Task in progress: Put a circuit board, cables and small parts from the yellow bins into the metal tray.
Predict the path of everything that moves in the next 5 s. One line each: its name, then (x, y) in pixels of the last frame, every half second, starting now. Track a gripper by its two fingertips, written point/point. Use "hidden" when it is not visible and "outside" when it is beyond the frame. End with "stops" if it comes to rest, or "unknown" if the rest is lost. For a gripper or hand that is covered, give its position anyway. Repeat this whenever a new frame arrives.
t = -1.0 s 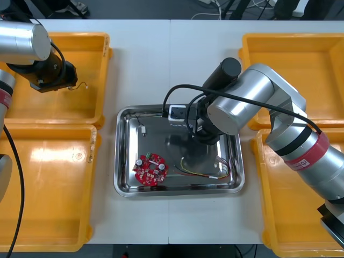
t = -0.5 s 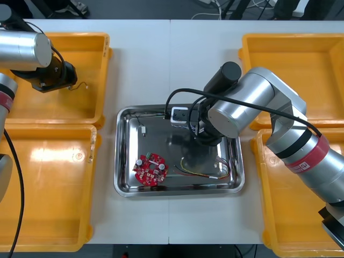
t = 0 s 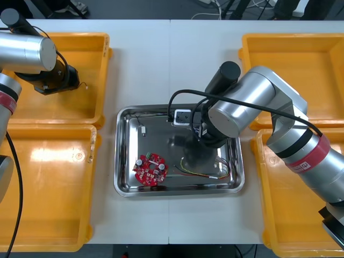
short black cable with white connectors: (75, 85) (74, 85) (72, 85) (75, 82) (79, 77) (108, 80) (144, 100) (162, 120) (164, 130) (165, 139) (165, 139)
robot's left gripper: (74, 86)/(59, 89) (72, 86)/(61, 89) (69, 84)/(66, 84) (68, 83)/(65, 84) (75, 75)/(71, 75) (105, 77)/(101, 77) (146, 98)/(142, 98) (157, 118)/(153, 117) (159, 129)/(156, 128) (167, 131)/(151, 128) (162, 133)/(146, 129)
robot's right gripper: (204, 139)/(205, 123) (221, 138)/(225, 122) (247, 110)/(258, 96) (288, 95)/(307, 89) (318, 116)/(340, 116) (337, 120)/outside (341, 129)/outside (339, 137)/outside (335, 137)/outside (335, 143)/outside (334, 143)/outside

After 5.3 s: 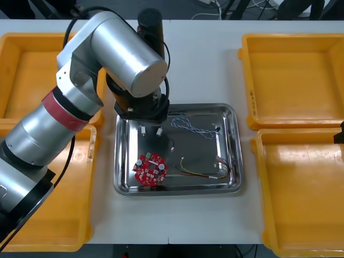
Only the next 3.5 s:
robot's left gripper: (156, 119)/(138, 117) (131, 105)/(113, 101) (86, 111)/(66, 109) (54, 116)/(34, 118) (31, 128)/(10, 130) (24, 130)/(3, 133) (24, 127)/(4, 130) (24, 126)/(3, 129)
robot's right gripper: (335, 140)/outside (338, 140)/outside (337, 142)/outside (336, 147)/outside stops

